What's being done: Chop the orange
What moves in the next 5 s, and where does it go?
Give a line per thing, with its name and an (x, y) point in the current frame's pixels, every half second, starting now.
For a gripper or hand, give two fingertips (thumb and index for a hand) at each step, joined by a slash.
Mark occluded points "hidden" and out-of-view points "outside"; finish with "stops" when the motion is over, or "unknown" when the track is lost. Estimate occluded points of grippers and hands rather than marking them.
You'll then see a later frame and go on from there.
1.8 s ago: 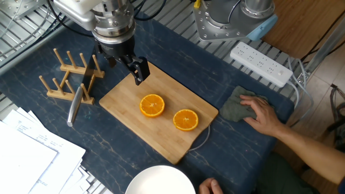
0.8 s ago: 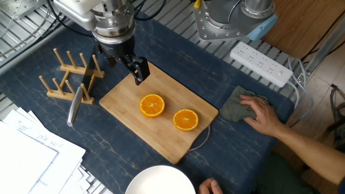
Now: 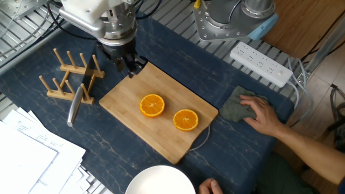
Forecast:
steel kitchen knife: (84, 85) (84, 85) (84, 85) (84, 85) (84, 85) (84, 85) (84, 85) (84, 85) (83, 85) (86, 80) (92, 70)
gripper: (128, 72)/(127, 72) (120, 67)/(117, 66) (111, 63)/(111, 63) (117, 65)/(117, 65) (116, 65)/(103, 62) (99, 68)/(86, 65) (93, 72)/(80, 70) (93, 75)/(81, 74) (92, 77)/(83, 76) (89, 77)/(88, 77) (91, 71)/(90, 71)

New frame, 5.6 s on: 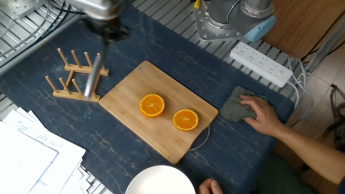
steel kitchen knife: (100, 57) (117, 75) (135, 92) (139, 103) (141, 109) (142, 111) (142, 112) (142, 113) stops
human hand on the left: (214, 181)/(208, 184) (214, 181)/(208, 184) (214, 181)/(208, 184) (214, 181)/(209, 183) (215, 181)/(209, 183) (238, 157)/(231, 158) (236, 152)/(229, 153) stops
human hand on the right: (244, 119)/(240, 102) (244, 119)/(240, 102) (244, 119)/(240, 102) (244, 119)/(240, 102) (244, 119)/(240, 102) (243, 120)/(243, 102) (200, 119)/(203, 101) (162, 117)/(169, 98) (154, 116)/(162, 96) stops
gripper: (109, 44)/(109, 44) (137, 63)/(137, 63) (143, 80)/(143, 80) (147, 92)/(146, 92) (149, 98)/(149, 98) (151, 100)/(150, 100) (149, 101)/(149, 100) (148, 102)/(147, 102) (145, 103)/(145, 103) (139, 105)/(139, 105) (138, 106)/(138, 106)

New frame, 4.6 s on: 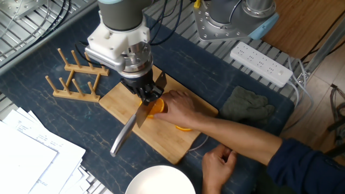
human hand on the right: (154, 115)/(162, 96) (154, 115)/(161, 96) (154, 115)/(161, 96) (154, 115)/(161, 96) (154, 115)/(162, 96) (154, 115)/(162, 96) (154, 115)/(163, 96) (154, 114)/(163, 95) (155, 113)/(162, 96) (159, 112)/(157, 103) (159, 112)/(158, 105)
gripper: (139, 105)/(139, 105) (138, 106)/(137, 106) (137, 108)/(137, 108) (137, 109)/(136, 109) (136, 110)/(136, 110) (138, 108)/(138, 108) (140, 104)/(139, 104) (142, 103)/(141, 103) (142, 102)/(141, 101) (143, 100)/(143, 100) (145, 100)/(144, 100)

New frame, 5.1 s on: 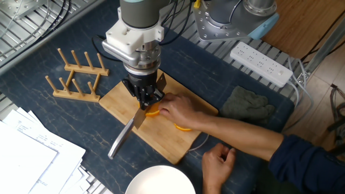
steel kitchen knife: (139, 115) (138, 113) (136, 102) (136, 100) (132, 101) (129, 102) (118, 97) (98, 86) (83, 79) (85, 77) (87, 75)
orange half: (151, 105) (150, 103) (146, 93) (147, 89) (144, 91) (142, 92) (142, 92) (145, 95) (154, 101) stops
human hand on the left: (233, 149)/(227, 150) (233, 149)/(227, 150) (233, 149)/(226, 150) (232, 148)/(225, 149) (232, 148)/(225, 149) (231, 147)/(224, 149) (231, 147)/(224, 149) (230, 147)/(223, 149) (230, 147)/(223, 149) (228, 147)/(221, 149) (226, 147)/(220, 149)
human hand on the right: (160, 112)/(158, 106) (159, 110)/(158, 104) (155, 103)/(157, 93) (156, 99)/(158, 86) (150, 103)/(155, 85) (145, 106)/(152, 83) (139, 104)/(149, 83) (143, 106)/(149, 86) (168, 113)/(171, 95) (204, 117)/(205, 100) (240, 120)/(238, 105)
gripper: (145, 101)/(145, 101) (143, 100)/(143, 99) (143, 95)/(142, 95) (141, 93)/(141, 93) (137, 92)/(137, 91) (135, 92)/(135, 92) (123, 86)/(123, 85) (97, 71)/(97, 71) (86, 66)/(85, 66) (87, 66)/(86, 66) (90, 68)/(90, 68)

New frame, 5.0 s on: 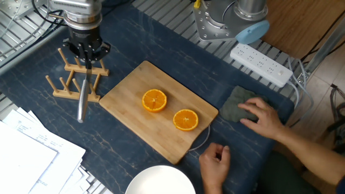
steel kitchen knife: (87, 75) (87, 77) (87, 81) (87, 83) (88, 85) stops
gripper: (91, 68)/(90, 68) (93, 70)/(92, 70) (91, 73)/(91, 73) (90, 78)/(90, 78) (94, 80)/(88, 80) (96, 81)/(89, 81) (99, 80)/(92, 80) (104, 77)/(95, 77) (105, 71)/(98, 71) (103, 69)/(95, 70) (103, 71)/(94, 70)

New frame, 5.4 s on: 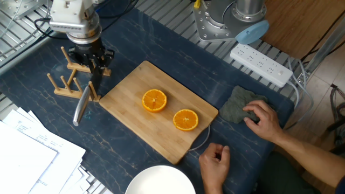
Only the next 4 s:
steel kitchen knife: (90, 85) (90, 85) (90, 85) (90, 79) (90, 73) (91, 67) (97, 61) (118, 71) (133, 87)
gripper: (102, 73)/(93, 73) (102, 75)/(93, 75) (101, 77)/(94, 76) (97, 77)/(96, 77) (97, 72)/(96, 72) (94, 58)/(93, 58) (108, 48)/(108, 48) (132, 60)/(131, 60) (144, 79)/(144, 79)

